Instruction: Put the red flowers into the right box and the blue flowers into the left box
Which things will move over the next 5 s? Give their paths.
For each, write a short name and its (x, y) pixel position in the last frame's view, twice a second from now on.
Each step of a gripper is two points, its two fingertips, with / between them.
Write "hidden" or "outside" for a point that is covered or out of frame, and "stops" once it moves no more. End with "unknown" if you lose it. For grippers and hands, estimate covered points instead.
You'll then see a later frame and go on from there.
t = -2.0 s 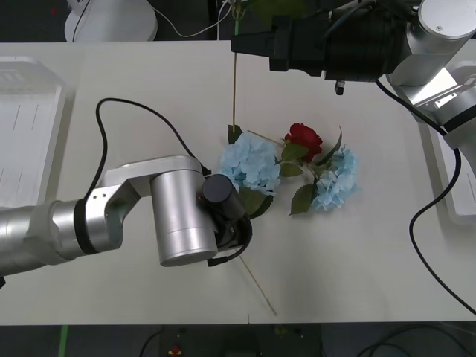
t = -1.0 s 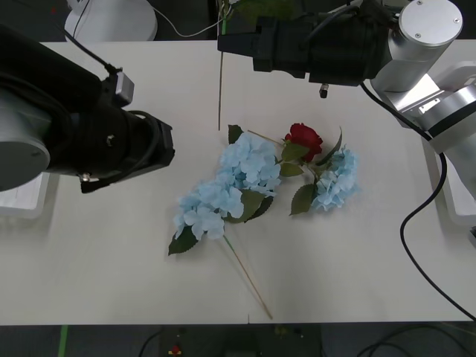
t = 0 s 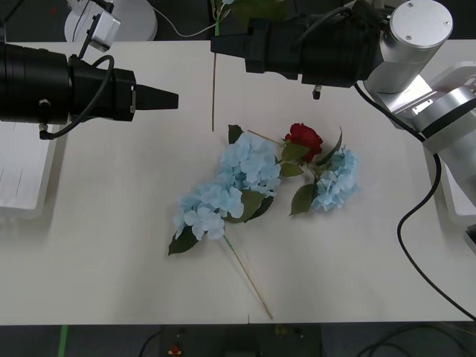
blue hydrangea flower: (227, 12) (226, 12) (226, 12) (221, 12) (201, 13) (181, 13) (36, 23) hidden hidden (17, 120) (19, 123)
robot's left gripper: (175, 101)/(154, 102) (225, 97)/(205, 102) (240, 103)/(232, 105) (237, 105)/(236, 105) (237, 102)/(236, 102) (194, 101)/(194, 101) (28, 100)/(28, 100) outside outside outside outside
robot's right gripper: (212, 43)/(212, 43) (212, 43)/(212, 43) (211, 43)/(212, 43) (211, 43)/(211, 43) (202, 39)/(214, 43) (198, 41)/(215, 46) (213, 56)/(232, 90) (256, 93)/(275, 134) (280, 115)/(294, 155) (298, 141)/(309, 178) (298, 152)/(308, 188)

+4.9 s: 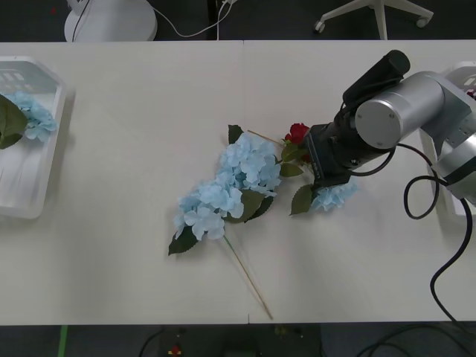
blue hydrangea flower: (217, 224) (217, 224) (217, 224) (217, 224) (217, 224) (217, 224) (221, 225) (223, 219) (175, 178) (67, 106) (11, 71)
blue hydrangea flower: (324, 176) (324, 176) (325, 176) (326, 176) (340, 176) (344, 178) (346, 179) stops
blue hydrangea flower: (255, 167) (255, 167) (255, 167) (255, 167) (255, 167) (255, 167) (255, 167) (256, 167) (257, 166) (257, 168) (259, 180)
robot's left gripper: outside (64, 137)/(18, 148) (164, 180)/(123, 200) (197, 225)/(154, 242) (248, 248)/(206, 267) (262, 246)/(224, 260) (244, 259)/(238, 261) (239, 259)/(239, 259) (202, 220)/(201, 220) (78, 152)/(77, 153) outside
robot's right gripper: (301, 151)/(312, 187) (295, 155)/(303, 190) (297, 164)/(301, 186) (305, 178)/(305, 178) (319, 177)/(320, 177) (321, 168)/(334, 178) (301, 139)/(315, 176) (304, 149)/(315, 185) (309, 158)/(320, 192) (316, 166)/(324, 189) (323, 179)/(323, 179)

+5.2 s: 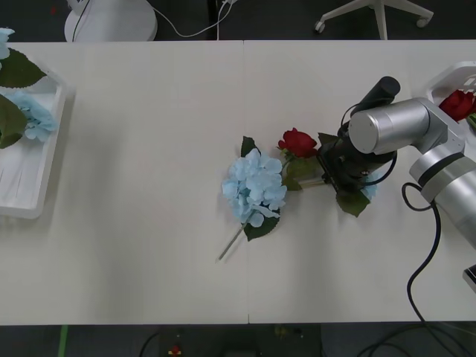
blue hydrangea flower: (3, 67) (2, 108) (2, 108) (3, 101) (3, 101) hidden hidden hidden hidden hidden hidden
blue hydrangea flower: (347, 176) (347, 134) (339, 115) (306, 64) (264, 19) (197, 11) (151, 10) (150, 10) (151, 10) (154, 11) (146, 12)
blue hydrangea flower: (260, 187) (273, 192) (298, 197) stops
red rose: (285, 169) (286, 164) (300, 170) (294, 168) stops
robot's left gripper: outside outside outside outside (31, 105)/outside (64, 92)/(57, 101) (108, 101)/(108, 105) (155, 104)/(150, 106) (160, 102)/(160, 102) (160, 102)/(160, 102) (134, 98)/(134, 98)
robot's right gripper: (325, 179)/(325, 180) (329, 143)/(329, 143) (335, 132)/(336, 132) (303, 91)/(304, 91) (259, 36)/(259, 36) (193, 5)/(193, 5) (142, 14)/(143, 14) (140, 14)/(140, 14) (140, 14)/(140, 14) (126, 12)/(154, 17) (153, 37)/(185, 36)

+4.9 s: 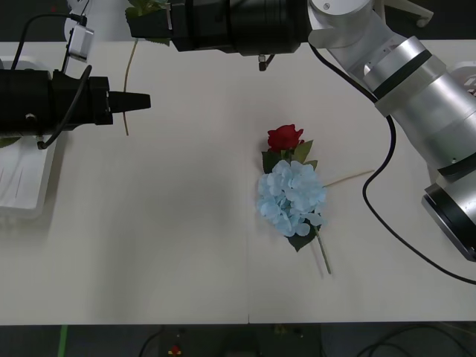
blue hydrangea flower: (146, 12) hidden hidden hidden (1, 90) (1, 99) (1, 99) (1, 99) hidden hidden hidden
blue hydrangea flower: (297, 197) (297, 197) (297, 197) (297, 197) (297, 197) (297, 197) (297, 197) (297, 194) (297, 184) (316, 154) (318, 145)
red rose: (294, 167) (294, 167) (294, 167) (294, 167) (294, 167) (294, 167) (294, 167) (293, 166) (297, 159) (318, 137) (314, 136)
robot's left gripper: (148, 101)/(148, 101) (32, 75)/(32, 75) outside outside outside outside outside outside (51, 144)/(48, 106) (76, 153)/(73, 118) (75, 153)/(73, 118)
robot's right gripper: (135, 26)/(170, 29) (263, 87)/(275, 56) (357, 137)/(355, 96) (357, 168)/(353, 128) (345, 191)/(336, 153) (329, 199)/(319, 165) (321, 189)/(315, 173) (319, 182)/(318, 180) (315, 180)/(315, 180) (351, 145)/(351, 144) (350, 141)/(350, 141)

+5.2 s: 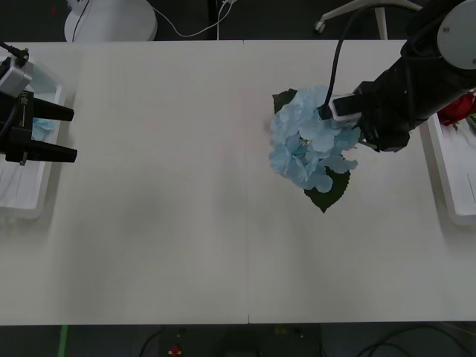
blue hydrangea flower: (319, 141) (326, 108) (300, 54) (217, 29) (166, 18) (136, 15) (131, 15) (130, 15) (130, 15) (133, 14) (124, 15)
red rose: (312, 136) (307, 139) (300, 148) (288, 160) (285, 164) stops
robot's left gripper: (75, 153)/(73, 118) (74, 152)/(71, 117) (74, 151)/(71, 117) (75, 149)/(74, 115) (73, 116)/(88, 104) (92, 113)/(109, 114) (123, 108)/(140, 110) (157, 106)/(167, 108) (167, 105)/(168, 106) stops
robot's right gripper: (351, 139)/(351, 139) (357, 129)/(357, 128) (334, 80)/(334, 80) (254, 55)/(254, 55) (169, 40)/(169, 40) (135, 38)/(136, 38) (134, 43)/(135, 43) (134, 42)/(134, 42) (133, 41)/(134, 41) (128, 37)/(140, 38) (117, 37)/(157, 37)

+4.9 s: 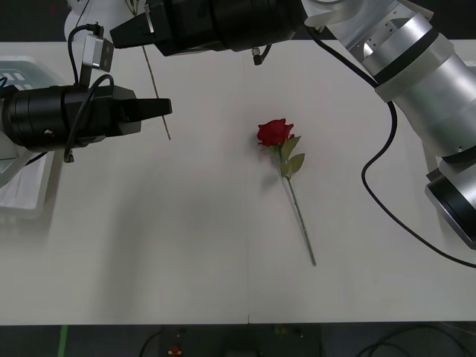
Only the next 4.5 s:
blue hydrangea flower: (138, 13) (68, 20) (17, 22) hidden hidden (3, 118) (8, 110) stops
robot's left gripper: (169, 105)/(169, 105) (109, 109)/(109, 109) (7, 124)/(7, 124) outside outside outside outside outside outside (58, 143)/(63, 120)
robot's right gripper: (116, 37)/(156, 37) (175, 102)/(206, 88) (270, 153)/(299, 130) (295, 169)/(328, 150) (286, 181)/(321, 166) (280, 183)/(313, 170) (284, 189)/(315, 178) (287, 184)/(303, 178) (294, 182)/(296, 181) (295, 181)/(295, 181)

